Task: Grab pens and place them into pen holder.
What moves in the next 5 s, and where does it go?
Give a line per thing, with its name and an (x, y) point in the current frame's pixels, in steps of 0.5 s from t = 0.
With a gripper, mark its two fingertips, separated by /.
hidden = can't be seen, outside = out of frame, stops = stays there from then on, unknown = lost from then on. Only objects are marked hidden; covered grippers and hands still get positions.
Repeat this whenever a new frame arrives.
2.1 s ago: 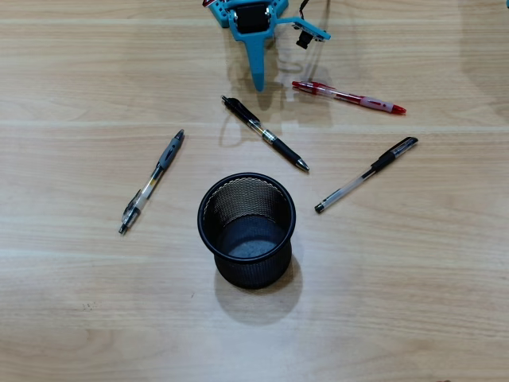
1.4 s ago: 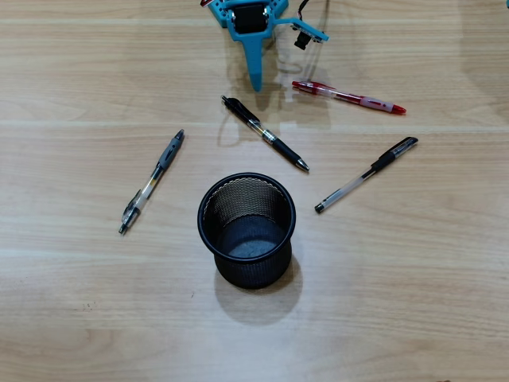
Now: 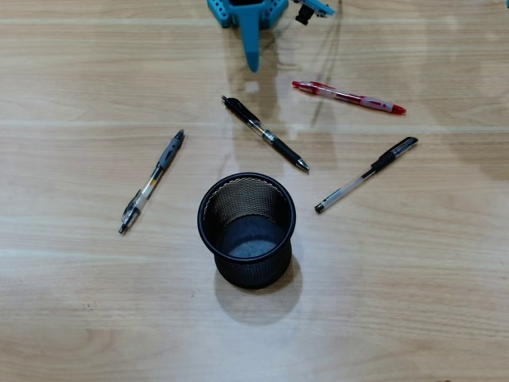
clear pen with gray grip: (152, 181) (152, 181) (152, 181) (152, 181) (152, 181) (152, 181) (152, 181) (150, 177) (146, 168) (189, 133) (243, 93)
gripper: (253, 73)/(253, 73) (226, 77)/(225, 77) (197, 66)/(196, 66) (192, 106)/(192, 106) (161, 136)/(151, 135) (171, 170)/(149, 169) (178, 181)/(157, 180) (173, 181)/(169, 180) (161, 174)/(156, 174) (167, 123)/(161, 123) (223, 100)/(216, 100)

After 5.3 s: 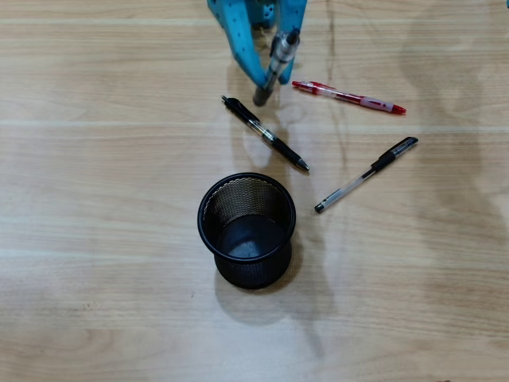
clear pen with gray grip: (275, 69) (256, 155) (249, 220) (249, 238) stops
gripper: (278, 92)/(271, 92) (276, 182)/(269, 182) (255, 214)/(247, 214) (256, 214)/(250, 214) (270, 158)/(269, 158) (321, 111)/(321, 111) (300, 80)/(300, 80) (273, 79)/(267, 87) (280, 97)/(268, 113) (290, 125)/(277, 141) (291, 133)/(279, 148)

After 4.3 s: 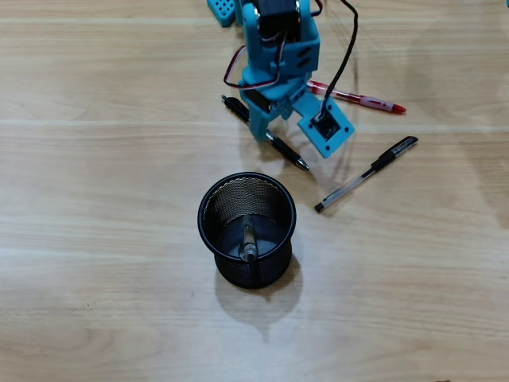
clear pen with gray grip: (249, 238) (249, 238) (249, 238) (249, 238) (249, 238) (249, 238) (249, 238) (249, 238) (247, 238) (243, 238) (238, 238)
black retractable pen: (266, 133) (266, 133) (264, 123) (261, 107) (258, 92) (280, 91) (271, 130) (254, 178) (250, 207) (253, 224) (256, 241)
gripper: (284, 117)/(272, 133) (290, 132)/(278, 147) (290, 135)/(286, 139) (290, 127)/(286, 130) (268, 87)/(263, 89) (296, 94)/(289, 94) (292, 106)/(284, 106) (254, 193)/(246, 193) (255, 203)/(238, 203) (274, 162)/(259, 162) (344, 71)/(341, 73)

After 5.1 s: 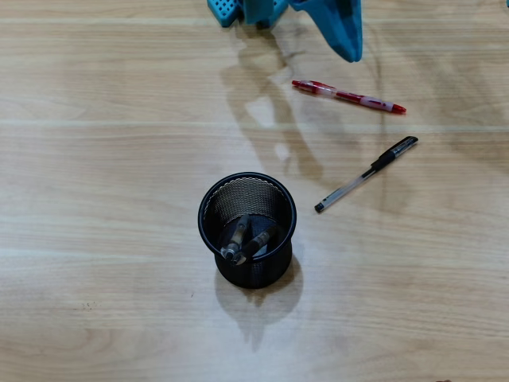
red pen: (349, 97) (349, 97) (349, 97) (349, 97) (349, 91) (350, 80) (351, 70) (334, 60) (313, 50) (295, 124) (276, 174)
gripper: (354, 65)/(353, 65) (357, 43)/(357, 43) (368, 49)/(366, 72) (364, 61)/(361, 83) (373, 86)/(370, 108) (376, 86)/(375, 90) (376, 73)/(375, 77) (339, 54)/(336, 56) (337, 45)/(330, 44) (314, 129)/(306, 129) (287, 161)/(279, 160)

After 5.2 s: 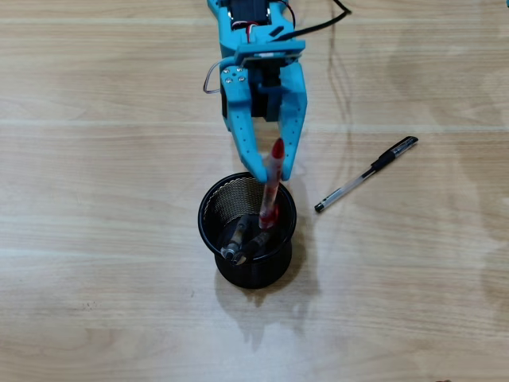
red pen: (271, 186) (266, 234) (272, 229) stops
clear pen with black cap: (367, 174) (367, 174) (367, 174) (367, 174) (367, 174) (367, 174) (367, 174) (370, 177) (382, 191) (380, 187) (354, 159)
gripper: (282, 179)/(275, 179) (279, 191)/(251, 191) (350, 121)/(349, 121) (390, 94)/(389, 95) (382, 101)/(382, 101) (381, 135)/(381, 135) (379, 148)/(379, 148) (384, 175)/(369, 173) (385, 183)/(371, 181) (383, 184)/(379, 184) (355, 148)/(351, 148)

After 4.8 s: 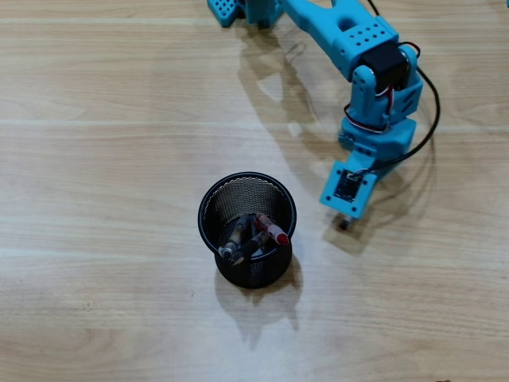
clear pen with black cap: (374, 177) (325, 131) (275, 117) (237, 144) (228, 164) (241, 210) (247, 234) stops
gripper: (375, 169)/(371, 168) (333, 120)/(328, 120) (286, 119)/(280, 120) (234, 139)/(227, 139) (234, 186)/(228, 186) (236, 187)/(221, 186) (236, 175)/(208, 171) (233, 93)/(233, 93) (235, 78)/(235, 78) (241, 98)/(241, 98) (241, 96)/(241, 96)

